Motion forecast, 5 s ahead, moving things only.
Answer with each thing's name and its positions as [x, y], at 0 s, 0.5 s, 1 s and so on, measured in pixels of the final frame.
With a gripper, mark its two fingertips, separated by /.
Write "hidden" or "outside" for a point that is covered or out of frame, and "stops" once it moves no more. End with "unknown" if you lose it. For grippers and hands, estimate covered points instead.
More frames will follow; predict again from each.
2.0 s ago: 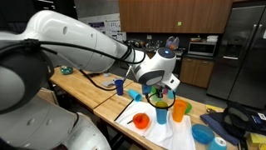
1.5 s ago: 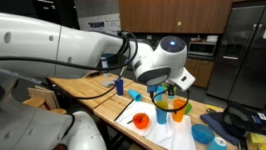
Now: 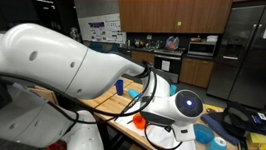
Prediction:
green plastic cup: hidden hidden hidden [162, 118] [162, 115] [159, 114] [157, 118] [155, 122] [154, 124] stops
gripper: [171, 122]/[172, 122] [163, 125]/[164, 125] [163, 125]/[163, 125] [163, 123]/[163, 122] [162, 118]/[162, 117] [160, 118]/[160, 118] [157, 122]/[157, 122] [156, 127]/[156, 126] [156, 129]/[156, 129] [155, 131]/[156, 130] [155, 133]/[156, 128]

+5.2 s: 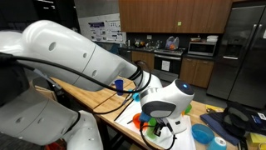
gripper: [155, 133]/[156, 128] [155, 129]/[157, 119] [156, 110]/[155, 97] [154, 97]/[150, 86] [155, 98]/[150, 87] [158, 98]/[153, 88] [178, 102]/[170, 92] [182, 93]/[170, 85] [174, 87]/[161, 81] stops

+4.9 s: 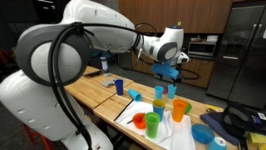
gripper: [174, 87]/[162, 82] [163, 88]/[151, 85] [162, 90]/[150, 88] [162, 90]/[150, 88] [162, 90]/[150, 88] [162, 90]/[150, 88] [162, 90]/[150, 88] [162, 90]/[150, 88] [162, 90]/[150, 88] [160, 93]/[148, 90] [156, 96]/[145, 93]

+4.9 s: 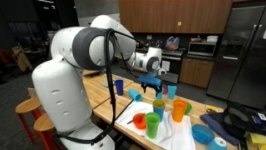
gripper: [157, 97]/[146, 93] [148, 92]/[139, 88] [141, 95]/[134, 88] [141, 97]/[134, 91] [141, 98]/[134, 91] [143, 99]/[136, 93] [146, 98]/[139, 93] [145, 97]/[138, 92] [144, 96]/[137, 91] [143, 96]/[138, 90] [140, 97]/[135, 91]

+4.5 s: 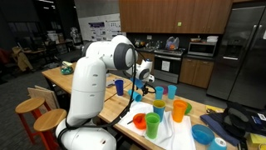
tall light blue cup: [135, 95] [135, 95] [135, 95] [135, 95] [135, 94] [135, 95] [140, 93] [142, 93] [144, 95] [147, 96] [149, 96]
gripper: [143, 96]/[138, 90] [140, 97]/[135, 92] [138, 98]/[134, 93] [138, 94]/[135, 91] [138, 93]/[136, 90] [138, 94]/[134, 91] [144, 90]/[140, 89] [146, 89]/[141, 88] [148, 89]/[143, 90] [153, 90]/[148, 92] [153, 90]/[148, 93]

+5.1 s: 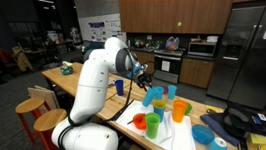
gripper: [152, 89]/[147, 92] [149, 84]/[145, 88] [149, 85]/[145, 88] [149, 85]/[145, 89] [148, 86]/[144, 90] [146, 87]/[143, 91] [146, 87]/[142, 91] [145, 87]/[142, 91] [145, 86]/[140, 91] [144, 86]/[137, 91] [148, 79]/[140, 82]

